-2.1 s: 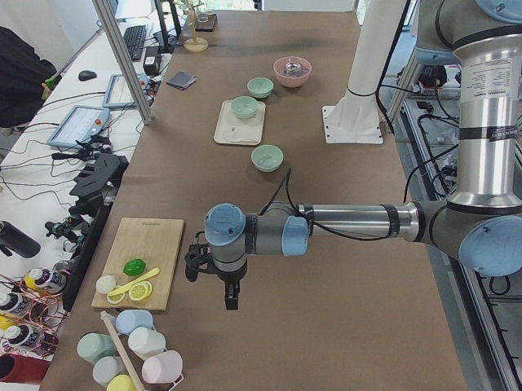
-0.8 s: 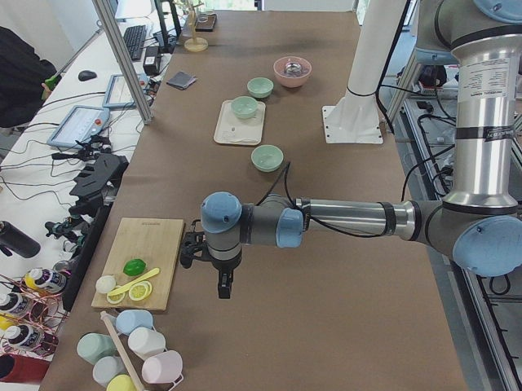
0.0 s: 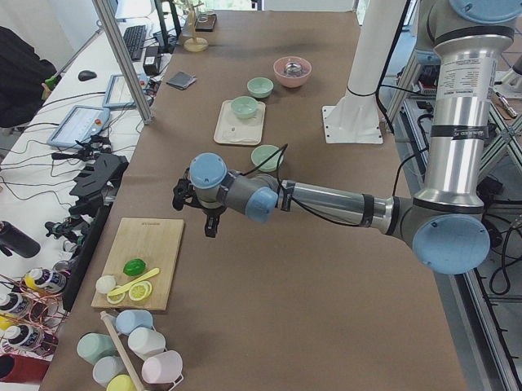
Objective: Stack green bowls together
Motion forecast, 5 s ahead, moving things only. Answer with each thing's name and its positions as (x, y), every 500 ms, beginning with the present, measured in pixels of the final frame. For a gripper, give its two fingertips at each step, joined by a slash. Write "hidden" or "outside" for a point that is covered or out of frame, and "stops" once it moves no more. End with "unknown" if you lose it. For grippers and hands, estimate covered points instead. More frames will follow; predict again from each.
green bowl: (267, 157) (267, 157) (267, 158) (267, 159) (265, 156) (264, 153) hidden hidden hidden (243, 102) (242, 101)
robot's left gripper: (214, 232)/(220, 206) (229, 185)/(231, 163) (254, 172)/(255, 153) (266, 174)/(267, 156) (269, 176)/(269, 164) (268, 168)/(268, 167) (259, 149)/(259, 148) (251, 124)/(251, 123) (248, 110)/(248, 109) stops
robot's right gripper: (253, 9)/(255, 4) (253, 12)/(255, 7) (254, 18)/(256, 12) (253, 20)/(255, 14) (251, 24)/(252, 19) (252, 30)/(252, 24) (251, 41)/(249, 35) (248, 66)/(243, 61) (249, 79)/(242, 76) (251, 83)/(244, 80) (252, 87)/(250, 86)

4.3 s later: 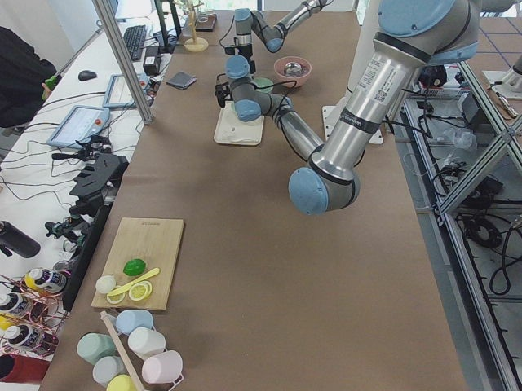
green bowl: (260, 87) (255, 84) (250, 81) (243, 75) (233, 66) (230, 63) (227, 61) (225, 59) (223, 58) (224, 62) (230, 79)
robot's left gripper: (248, 110)/(248, 109) (247, 110)/(247, 110) (246, 109)/(246, 108) (249, 107)/(249, 106) (247, 104)/(247, 103) (246, 108)/(246, 107) (245, 109)/(245, 105) (240, 113)/(238, 97) (224, 111)/(221, 92) (217, 124)/(215, 104) (214, 126)/(212, 106)
robot's right gripper: (250, 81)/(243, 78) (252, 87)/(248, 85) (249, 84)/(249, 84) (237, 72)/(237, 72) (229, 63)/(229, 63) (225, 59)/(225, 59) (225, 59)/(225, 59) (223, 57)/(223, 57) (221, 56)/(221, 56) (222, 61)/(222, 61) (230, 80)/(230, 80)

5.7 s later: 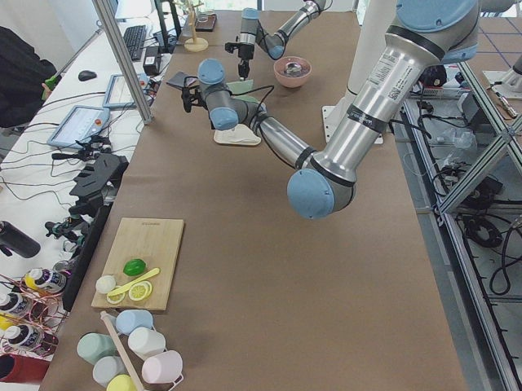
robot's left gripper: (214, 126)/(211, 106) (213, 126)/(211, 106) (213, 126)/(210, 106) (213, 127)/(210, 106) (213, 127)/(210, 107) (211, 127)/(209, 106) (191, 139)/(191, 117) (166, 177)/(173, 153) (171, 239)/(180, 215) (201, 273)/(206, 244) (213, 280)/(216, 250)
robot's right gripper: (241, 87)/(241, 87) (243, 88)/(243, 88) (245, 90)/(245, 90) (246, 91)/(246, 91) (242, 85)/(244, 86) (234, 73)/(238, 75) (215, 48)/(220, 50) (215, 30)/(218, 25) (241, 13)/(240, 5) (265, 13)/(265, 5) (262, 10)/(262, 3)

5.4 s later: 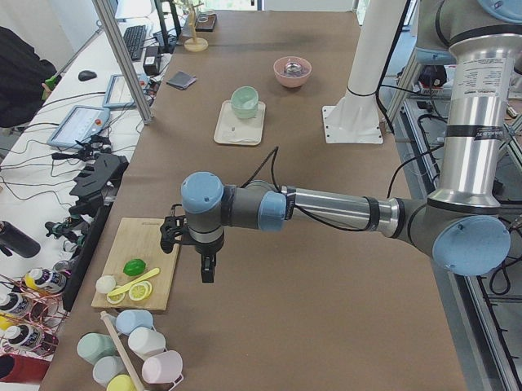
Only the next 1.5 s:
robot's left gripper: (210, 278)/(212, 248) (212, 292)/(213, 262) stops

